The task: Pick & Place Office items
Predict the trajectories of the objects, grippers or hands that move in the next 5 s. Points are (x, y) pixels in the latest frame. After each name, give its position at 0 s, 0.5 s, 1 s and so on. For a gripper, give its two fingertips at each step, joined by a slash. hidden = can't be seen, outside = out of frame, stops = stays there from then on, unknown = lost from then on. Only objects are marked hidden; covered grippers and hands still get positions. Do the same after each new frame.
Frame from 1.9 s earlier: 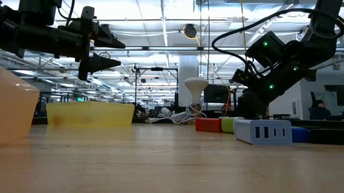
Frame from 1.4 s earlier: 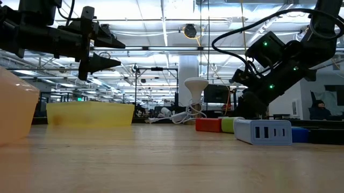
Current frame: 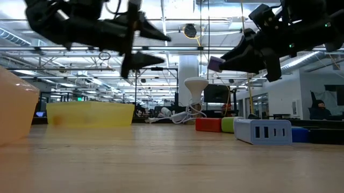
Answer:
small purple charger: (216, 64) (217, 54) (218, 49) (218, 51) (217, 51) (173, 51) (125, 60) (103, 81) (97, 86) (87, 109) (86, 120)
robot's left gripper: (167, 61)/(173, 41) (202, 55)/(211, 34) (216, 60)/(227, 39) (219, 56)/(225, 43) (219, 55)/(224, 44) (185, 46)/(191, 40) (120, 65)/(126, 60) (100, 85)/(107, 81) (98, 88)/(106, 85) (96, 90)/(108, 85) (93, 91)/(108, 85)
robot's right gripper: (222, 65)/(222, 61) (223, 50)/(222, 46) (223, 50)/(222, 46) (224, 53)/(223, 48) (223, 52)/(223, 50) (228, 48)/(228, 48) (230, 48)/(230, 48) (229, 52)/(228, 54) stops

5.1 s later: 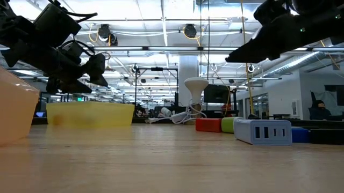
green charger: (232, 125) (234, 125) (235, 125) (235, 125) (233, 125) (233, 122) (233, 118) (235, 118) (235, 116) (231, 111) (231, 91)
robot's right gripper: (232, 55)/(230, 59) (240, 102)/(237, 103) (243, 125)/(238, 121) (242, 125)/(236, 120) (239, 124)/(236, 121) (239, 118)/(236, 116) (237, 115)/(234, 113) (245, 117)/(240, 116) (245, 117)/(240, 116) (240, 113)/(234, 112) (234, 87)/(228, 89)

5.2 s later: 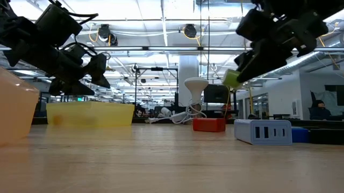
green charger: (233, 79) (239, 62) (245, 34) (243, 34) (243, 36) (240, 46) (234, 37) (233, 35) (232, 34) stops
robot's left gripper: (96, 94)/(111, 87) (96, 94)/(111, 87) (100, 94)/(114, 84) (129, 72)/(138, 56) (169, 71)/(179, 57) (216, 53)/(225, 36) (219, 47)/(229, 28) (221, 38)/(232, 20) (221, 38)/(232, 20) (228, 42)/(241, 25) (228, 44)/(240, 27)
robot's right gripper: (239, 77)/(233, 80) (243, 59)/(240, 63) (249, 30)/(243, 37) (247, 31)/(242, 38) (247, 34)/(241, 40) (244, 43)/(239, 49) (240, 33)/(233, 40) (236, 36)/(229, 42) stops

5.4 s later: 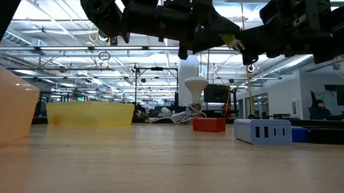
green charger: (230, 38) (192, 49) (155, 60) (125, 73) (108, 88) (103, 100) (106, 112) (118, 121) stops
robot's left gripper: (230, 41)/(238, 31) (216, 33)/(222, 26) (162, 46)/(168, 43) (122, 80)/(128, 77) (103, 93)/(110, 91) (100, 97)/(108, 94) (98, 98)/(110, 94) (97, 100)/(113, 94) stops
robot's right gripper: (236, 37)/(229, 42) (237, 44)/(228, 55) (239, 40)/(228, 54) (239, 44)/(228, 57) (239, 45)/(229, 58) (239, 45)/(229, 58) (239, 45)/(229, 58) (239, 45)/(229, 58) (234, 63)/(228, 71) (220, 102)/(221, 102) (217, 126)/(219, 122)

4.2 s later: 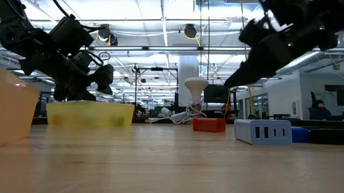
red charger: (209, 125) (209, 125) (209, 125) (209, 125) (209, 125) (209, 125) (210, 117) (212, 103) (213, 90) (214, 89) (211, 82)
robot's left gripper: (97, 99)/(113, 94) (98, 100)/(114, 95) (99, 100)/(114, 94) (99, 100)/(114, 95) (100, 100)/(114, 95) (100, 100)/(113, 95) (100, 100)/(113, 95) (100, 100)/(114, 95) (111, 100)/(122, 93) (128, 90)/(135, 81) (141, 72)/(143, 52)
robot's right gripper: (228, 82)/(227, 85) (217, 115)/(219, 112) (219, 127)/(220, 121) (215, 124)/(217, 122) (216, 125)/(218, 123) (217, 125)/(218, 123) (217, 125)/(218, 123) (217, 111)/(216, 109) (222, 91)/(220, 90) (223, 91)/(221, 91) (219, 85)/(217, 86)

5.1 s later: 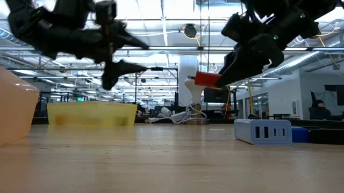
red charger: (210, 80) (209, 71) (207, 62) (207, 58) (211, 59) (212, 60) (209, 60) stops
robot's left gripper: (148, 70)/(149, 48) (191, 70)/(202, 42) (203, 73)/(216, 48) (205, 71)/(215, 48) (205, 68)/(214, 47) (205, 70)/(213, 49) (204, 71)/(213, 51) (204, 71)/(213, 51) (205, 69)/(212, 53) stops
robot's right gripper: (219, 83)/(215, 83) (215, 72)/(213, 66) (213, 65)/(212, 58) (214, 66)/(212, 59) (218, 67)/(219, 59) (219, 68)/(221, 58) (216, 68)/(213, 62) (214, 66)/(213, 59) stops

